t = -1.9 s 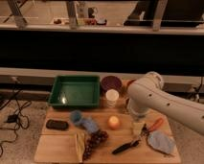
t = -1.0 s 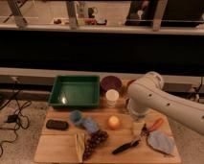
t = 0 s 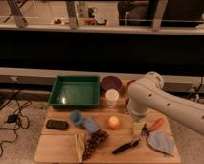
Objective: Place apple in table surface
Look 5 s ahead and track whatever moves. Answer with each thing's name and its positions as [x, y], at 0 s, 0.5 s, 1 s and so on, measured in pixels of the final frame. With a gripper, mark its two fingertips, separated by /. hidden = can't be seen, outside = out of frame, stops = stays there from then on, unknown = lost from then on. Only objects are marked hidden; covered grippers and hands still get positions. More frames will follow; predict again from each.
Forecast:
robot's right gripper: [135, 133]/[128, 108] [135, 133]/[128, 108] [135, 133]/[128, 108] [135, 133]/[128, 108] [133, 134]/[125, 110] [126, 136]/[118, 112] [120, 137]/[111, 113] [116, 137]/[106, 114] [113, 136]/[103, 116] [112, 133]/[102, 113] [113, 130]/[104, 112]

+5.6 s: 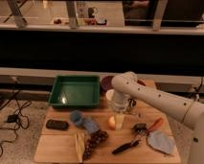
robot's right gripper: [117, 128]/[109, 111] [118, 130]/[110, 112] [118, 131]/[109, 114] [118, 131]/[109, 114] [118, 131]/[109, 114] [119, 130]/[110, 113] [120, 130]/[112, 114] [121, 131]/[113, 115] [118, 131]/[110, 116] [116, 129]/[111, 120] [114, 124]/[113, 123]

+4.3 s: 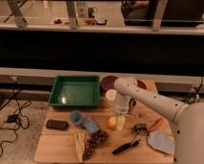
red-yellow apple: [114, 123] [114, 124] [114, 125] [113, 125] [111, 125] [109, 122] [107, 117] [106, 113] [110, 112] stops
robot's right gripper: [117, 131]/[110, 118] [115, 126]/[113, 122] [114, 124]/[113, 123] [113, 125]/[113, 124] [110, 125]/[109, 124] [107, 122]/[107, 121] [106, 116]/[105, 115] [106, 113]/[105, 111] [110, 112]/[109, 110] [111, 112]/[110, 111] [111, 112]/[111, 111]

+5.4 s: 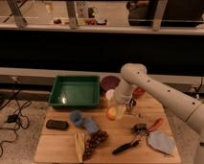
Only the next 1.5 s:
red-yellow apple: [112, 113] [113, 114] [115, 115] [116, 116]
robot's right gripper: [112, 113]/[111, 112] [114, 114]/[113, 113] [115, 115]/[114, 114] [116, 117]/[115, 116]

